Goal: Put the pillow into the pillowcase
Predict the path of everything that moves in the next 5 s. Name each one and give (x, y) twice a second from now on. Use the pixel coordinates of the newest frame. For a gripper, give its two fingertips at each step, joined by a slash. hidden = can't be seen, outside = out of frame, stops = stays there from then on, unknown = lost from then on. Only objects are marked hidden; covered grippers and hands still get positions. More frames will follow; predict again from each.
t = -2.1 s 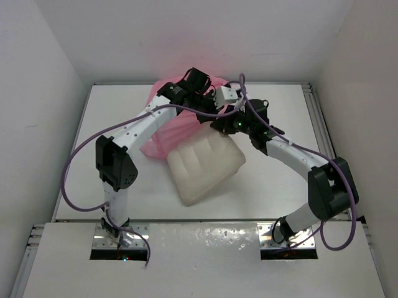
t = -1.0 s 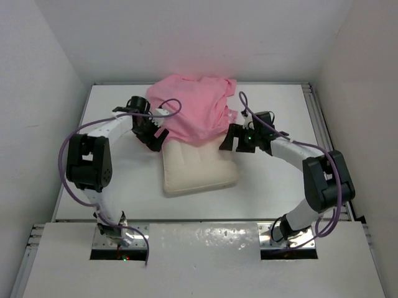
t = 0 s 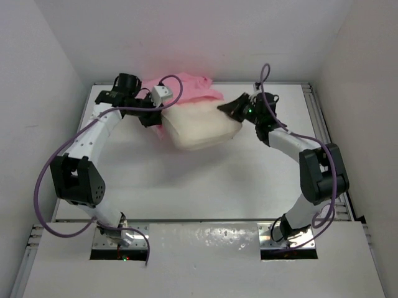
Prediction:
cream pillow: (198, 120) (204, 102) (198, 100) (187, 126) (185, 136) (186, 140) (188, 141) (186, 128) (181, 111) (179, 112) (175, 111)
pink satin pillowcase: (180, 99) (178, 99) (176, 100) (174, 106) (173, 110) (173, 112) (177, 114) (178, 107) (183, 102) (183, 103) (179, 103)
robot's left gripper: (164, 123)/(164, 123) (180, 104)/(180, 104) (180, 97)/(180, 97) (156, 145)/(159, 156) (164, 110)/(174, 128) (186, 122)/(187, 122) (195, 121)/(195, 121) (200, 121)/(200, 122) (207, 100)/(207, 101) (180, 87)/(181, 88) (171, 67)/(172, 67)
robot's right gripper: (218, 107)/(218, 108) (228, 87)/(229, 87) (224, 86)/(224, 87) (214, 107)/(214, 107) (205, 120)/(206, 121) (201, 123)/(216, 126) (215, 151)/(230, 157) (207, 144)/(208, 144) (202, 101)/(202, 101) (187, 106)/(203, 107) (219, 117)/(235, 107)

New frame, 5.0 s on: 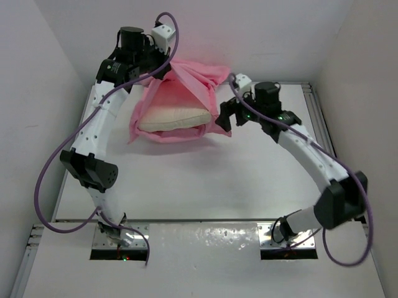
pink satin pillowcase: (179, 102) (179, 102) (175, 99) (178, 89) (181, 79) (179, 82) (181, 87) (179, 82) (191, 84) (200, 86) (198, 90)
robot's left gripper: (172, 67)/(172, 67) (172, 68)/(173, 68) (157, 60)/(164, 65) (108, 70)/(129, 80) (152, 103)/(162, 124) (162, 141)/(156, 159) (179, 124)/(171, 136) (174, 96)/(174, 96) (133, 55)/(134, 56) (180, 85)/(194, 110) (168, 87)/(189, 96)
robot's right gripper: (216, 121)/(233, 110) (211, 126)/(223, 115) (202, 112)/(202, 112) (192, 47)/(192, 47) (193, 8)/(193, 8) (196, 14)/(196, 14) (199, 24)/(199, 25) (205, 22)/(206, 22) (223, 25)/(223, 25) (220, 22)/(220, 22) (208, 30)/(208, 30)

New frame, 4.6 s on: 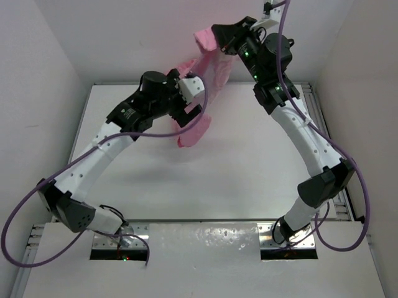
pink satin pillowcase: (200, 87) (198, 91) (187, 86) (165, 84) (163, 121) (182, 136) (188, 150) (188, 151) (188, 151) (189, 151) (196, 149)
robot's left gripper: (180, 88)/(195, 111) (171, 91)/(191, 99) (154, 87)/(155, 87) outside outside (151, 31)/(151, 31) (150, 76)/(167, 86) (113, 80)/(135, 89) (107, 161)/(125, 164) (117, 160)/(117, 160) (116, 112)/(117, 112)
robot's right gripper: (216, 24)/(216, 25) (208, 30)/(208, 30) (215, 31)/(215, 31) (222, 12)/(222, 12) (219, 21)/(219, 21) (243, 67)/(244, 67) (275, 94)/(290, 107) (255, 94)/(265, 101) (246, 98)/(257, 107) (257, 109)/(257, 110) (297, 123)/(297, 123)

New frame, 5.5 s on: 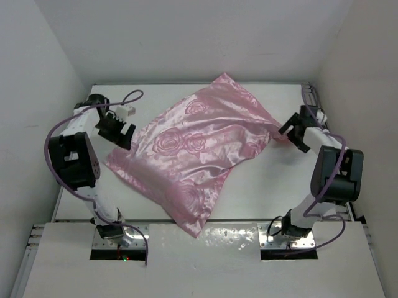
pink satin pillowcase: (194, 150) (194, 147) (199, 134) (199, 134) (199, 134) (201, 133) (200, 135) stops
robot's left gripper: (116, 141)/(131, 149) (130, 166)/(133, 167) (118, 102)/(134, 109) (106, 115)/(115, 119) (110, 168)/(128, 177) (117, 161)/(118, 162) (108, 170)/(108, 171) (102, 168)/(119, 179) (102, 148)/(120, 160) (104, 157)/(118, 161) (104, 170)/(119, 173)
robot's right gripper: (283, 135)/(299, 148) (249, 119)/(263, 123) (207, 134)/(216, 134) (254, 107)/(258, 110) (267, 104)/(279, 114) (270, 112)/(271, 112) (281, 99)/(281, 99) (276, 89)/(284, 104) (277, 120)/(292, 132) (275, 166)/(285, 174) (287, 175)/(288, 176)

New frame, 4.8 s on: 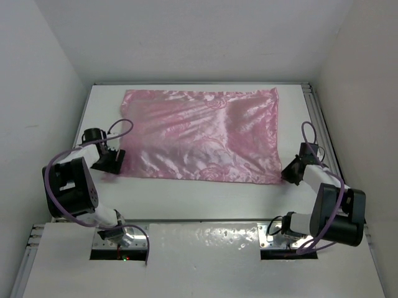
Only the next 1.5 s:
robot's left gripper: (105, 170)/(119, 173) (98, 170)/(115, 173) (63, 116)/(90, 117) (68, 124)/(94, 124)
robot's right gripper: (283, 177)/(283, 177) (287, 159)/(302, 175) (306, 130)/(323, 148) (305, 131)/(324, 148)

